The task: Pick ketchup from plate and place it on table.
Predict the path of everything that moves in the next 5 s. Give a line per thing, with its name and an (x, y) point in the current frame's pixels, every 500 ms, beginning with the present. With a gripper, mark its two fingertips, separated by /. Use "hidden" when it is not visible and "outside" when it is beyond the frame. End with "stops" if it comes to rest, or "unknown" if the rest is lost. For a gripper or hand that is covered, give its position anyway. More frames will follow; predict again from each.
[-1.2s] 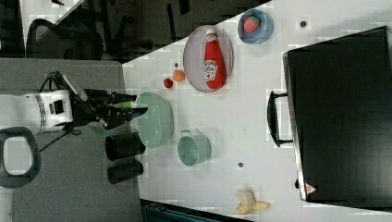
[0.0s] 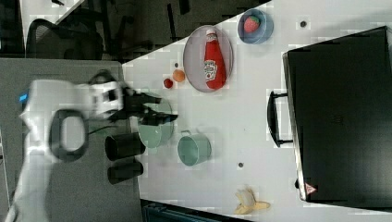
red ketchup bottle: (214, 61) (214, 61) (214, 61) (215, 61) (214, 59) (211, 58) (202, 59) (195, 65) (196, 83) (198, 101) (207, 114)
black two-finger gripper: (162, 101)/(178, 117) (190, 95)/(199, 102) (206, 81)/(211, 83) (215, 69)/(222, 72) (220, 66)/(228, 68) (219, 64)/(226, 67) (209, 66)/(216, 69) (202, 72)/(209, 75) (203, 92)/(210, 95) (205, 112)/(212, 115) (213, 126)/(220, 129)

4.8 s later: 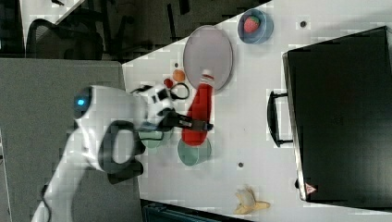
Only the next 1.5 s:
red ketchup bottle: (198, 112) (219, 118) (235, 120) (245, 117)
black two-finger gripper: (206, 124)/(213, 127) (225, 129)/(232, 132) (234, 131)/(241, 134) (229, 128)/(235, 130)

